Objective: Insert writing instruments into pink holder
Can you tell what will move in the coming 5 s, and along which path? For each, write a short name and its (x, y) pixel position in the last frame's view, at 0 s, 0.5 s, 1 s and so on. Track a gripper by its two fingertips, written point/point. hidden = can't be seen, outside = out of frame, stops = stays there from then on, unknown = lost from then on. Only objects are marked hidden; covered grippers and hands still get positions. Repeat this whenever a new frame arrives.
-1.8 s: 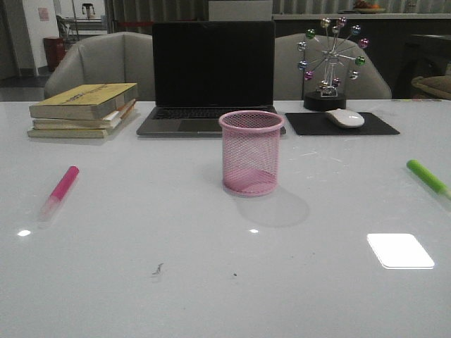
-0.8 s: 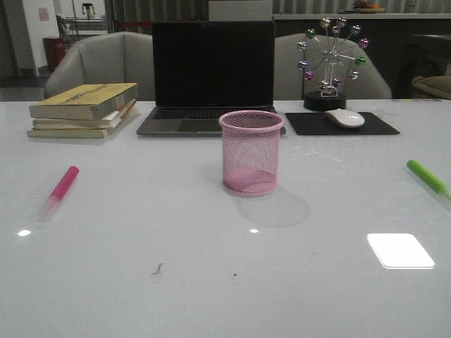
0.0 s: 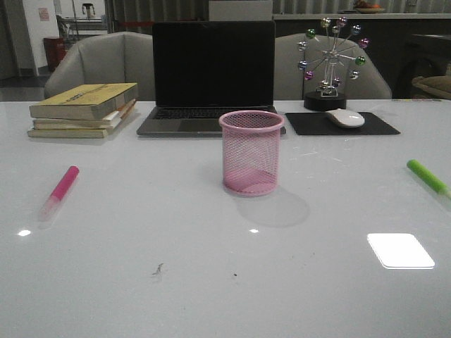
green highlighter pen: (430, 180) (430, 180) (430, 180) (430, 180) (430, 180) (430, 180) (431, 180) (431, 180) (430, 181) (427, 179) (417, 129)
robot's right gripper: outside outside outside outside outside outside (421, 137)/(450, 139) (406, 179)/(434, 181) (404, 179)/(427, 180) (402, 181)/(421, 182) (402, 159)/(421, 160)

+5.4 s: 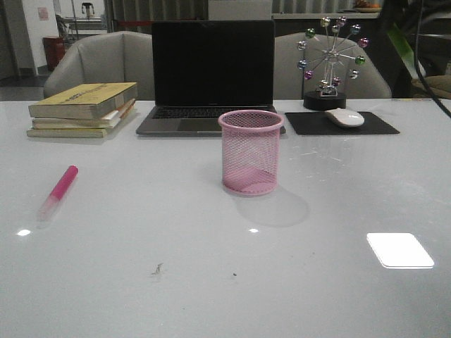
green highlighter pen: (404, 49) (294, 2) (256, 75) (250, 131) (249, 140) stops
robot's left gripper: outside outside outside outside outside outside outside outside (16, 55)/(43, 52) (55, 143)/(78, 141) (75, 172)/(97, 171)
robot's right gripper: (386, 49)/(405, 50) outside (234, 52)/(251, 53) (233, 107)/(251, 106) (268, 46)/(289, 46) outside outside outside outside outside outside

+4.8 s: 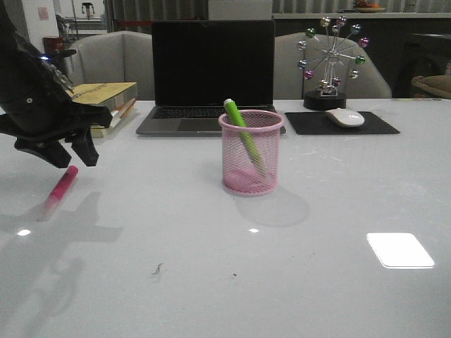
pink highlighter pen: (58, 193) (63, 191) (66, 171) (68, 150) (71, 130) (152, 92) (233, 55) (250, 81) (259, 124) (262, 141) (261, 144)
robot's left gripper: (73, 162)/(95, 161) (75, 177)/(97, 175) (75, 181)/(97, 180) (81, 182)/(93, 182) (93, 115)/(106, 115) outside outside (265, 54)/(279, 54) (263, 67)/(281, 68) (262, 20)/(291, 20) outside

